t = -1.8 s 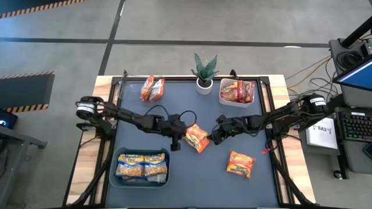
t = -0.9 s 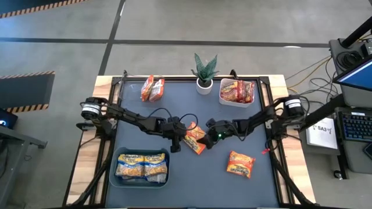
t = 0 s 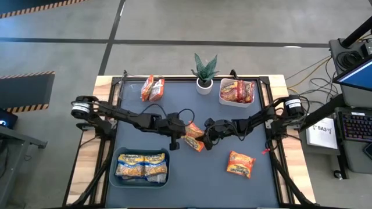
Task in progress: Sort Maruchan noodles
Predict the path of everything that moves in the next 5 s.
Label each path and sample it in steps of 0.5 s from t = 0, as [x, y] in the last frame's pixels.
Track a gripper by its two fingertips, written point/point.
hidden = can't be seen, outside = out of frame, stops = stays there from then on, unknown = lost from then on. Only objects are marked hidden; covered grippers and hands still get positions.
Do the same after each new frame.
orange noodle packet: [194, 136] [193, 137] [193, 137] [193, 137] [192, 136] [174, 115] [150, 95] [135, 84] [137, 86] [139, 87] [140, 88]
robot's left gripper: [185, 135]/[185, 135] [184, 129]/[184, 133] [186, 129]/[187, 138] [188, 134]/[189, 138] [188, 134]/[188, 137] [174, 121]/[175, 124] [133, 83]/[136, 85] [131, 85]/[134, 87] [134, 86]/[137, 88] [136, 86]/[138, 88] [139, 84]/[143, 87]
robot's right gripper: [195, 139]/[196, 136] [196, 140]/[196, 137] [194, 140]/[195, 137] [194, 140]/[194, 136] [194, 139]/[195, 131] [199, 124]/[201, 114] [199, 120]/[202, 110] stops

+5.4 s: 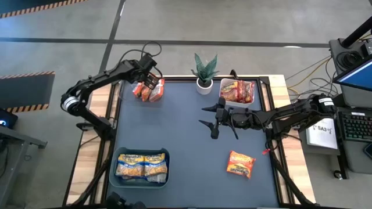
orange noodle packet: [241, 164] [241, 164] [241, 164] [241, 164] [205, 149] [195, 145] [195, 145] [195, 145] [195, 145] [192, 135] [193, 133]
robot's left gripper: [142, 76]/[147, 80] [157, 86]/[162, 91] [165, 102]/[168, 109] [164, 100]/[167, 107] [164, 100]/[168, 107] [176, 126]/[176, 133] [185, 134]/[184, 142] [186, 132]/[185, 140] [192, 128]/[192, 137] [191, 128]/[191, 136] [189, 129]/[189, 137]
robot's right gripper: [199, 120]/[201, 110] [200, 125]/[202, 116] [217, 146]/[219, 141] [247, 167]/[247, 166] [214, 150]/[214, 149] [213, 152]/[213, 151] [205, 137]/[205, 136] [205, 138]/[205, 137] [196, 142]/[196, 140] [192, 128]/[192, 128] [204, 126]/[204, 125]

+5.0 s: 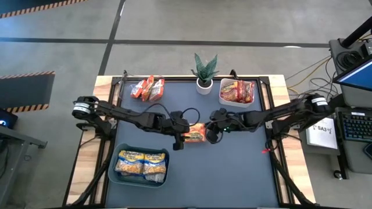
robot's left gripper: [189, 129]/[189, 137] [185, 132]/[186, 133] [186, 134]/[186, 134] [185, 135]/[185, 135] [184, 136]/[184, 136] [183, 136]/[183, 136] [181, 136]/[181, 136] [182, 136]/[182, 136] [182, 135]/[182, 135] [183, 132]/[183, 132] [185, 127]/[186, 133]
robot's right gripper: [204, 126]/[204, 125] [209, 131]/[210, 130] [211, 130]/[211, 129] [208, 131]/[211, 128] [200, 136]/[204, 131] [196, 133]/[200, 129] [196, 131]/[201, 127] [191, 132]/[194, 128] [191, 131]/[193, 129] [192, 132]/[193, 129] [192, 140]/[192, 135]

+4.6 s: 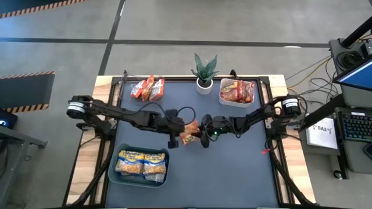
orange noodle packet: [189, 132] [189, 138] [190, 138] [180, 124] [161, 102] [136, 83] [128, 83] [128, 85] [126, 89] [127, 89] hidden
robot's left gripper: [184, 131]/[184, 131] [186, 128]/[186, 136] [187, 132]/[187, 140] [186, 134]/[186, 136] [158, 104]/[159, 107] [128, 73]/[131, 74] [125, 78]/[127, 80] [128, 80]/[130, 81] [126, 79]/[131, 82] [126, 79]/[132, 83] [152, 95]/[156, 101]
robot's right gripper: [191, 134]/[192, 131] [192, 140]/[193, 136] [193, 140]/[193, 135] [194, 139]/[195, 130] [206, 117]/[208, 107] [214, 113]/[216, 103] stops

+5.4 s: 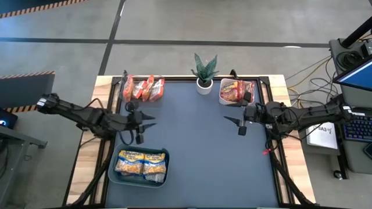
robot's left gripper: [156, 119]/[157, 123] [151, 120]/[151, 120] [144, 118]/[144, 118] [146, 118]/[146, 118] [147, 114]/[147, 114] [143, 107]/[143, 107] stops
robot's right gripper: [223, 116]/[225, 106] [233, 117]/[234, 108] [240, 114]/[242, 105] [235, 117]/[236, 109] [236, 107]/[240, 102] stops

